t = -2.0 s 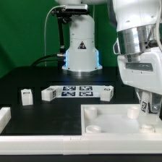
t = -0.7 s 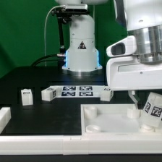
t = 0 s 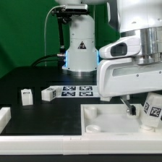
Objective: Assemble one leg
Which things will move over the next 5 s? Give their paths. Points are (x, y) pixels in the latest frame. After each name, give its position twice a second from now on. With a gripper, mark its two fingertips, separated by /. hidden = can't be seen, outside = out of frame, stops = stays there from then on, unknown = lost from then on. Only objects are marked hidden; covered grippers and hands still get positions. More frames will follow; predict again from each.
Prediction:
white table leg with tags: (153, 112) (150, 112) (145, 113) stops
gripper: (134, 115)/outside (142, 114)/(155, 112) (139, 113)/(154, 113) (142, 112)/(152, 114) (144, 112)/(152, 115) (137, 112)/outside (127, 115)/(160, 112) (133, 115)/(153, 112) (136, 114)/(149, 113) (139, 113)/(152, 114) (142, 113)/(149, 115)

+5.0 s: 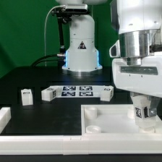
white table leg with tags: (144, 113) (144, 113) (144, 113) (144, 113) (144, 113) (145, 113) (146, 113) (147, 114) (148, 115) (148, 115) (147, 114)
gripper: (142, 113)/(149, 115) (138, 111)/(155, 117) (132, 112)/outside (128, 113)/(161, 112) (135, 113)/(153, 112) (137, 113)/(151, 113) (140, 112)/(151, 114) (143, 112)/(147, 114) (139, 110)/(159, 115) (132, 111)/outside (133, 112)/(159, 112)

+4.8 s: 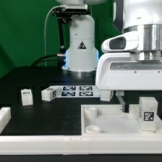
white table leg with tags: (148, 115) (145, 114) (145, 115) stops
gripper: (130, 112)/outside (138, 112)/(153, 112) (138, 112)/(153, 114) (140, 111)/(148, 113) (142, 110)/(148, 113) (138, 110)/outside (132, 110)/outside (132, 110)/outside (140, 111)/(155, 112) (138, 111)/(152, 113) (140, 109)/(147, 112)

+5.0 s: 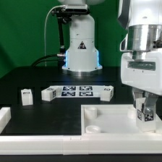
white square tabletop: (120, 123) (119, 122) (119, 122) (119, 121) (118, 120) (117, 118) (119, 120) (119, 122) stops
gripper: (140, 109)/(147, 112) (140, 109)/(150, 113) (137, 108)/outside (135, 107)/outside (135, 108)/outside (143, 109)/(156, 110) (140, 108)/(155, 111) (139, 107)/(147, 110) (136, 106)/(147, 111) (137, 106)/outside (132, 105)/outside

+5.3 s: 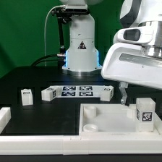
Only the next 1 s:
gripper: (130, 105)/outside (138, 107)/(154, 110) (139, 108)/(155, 111)

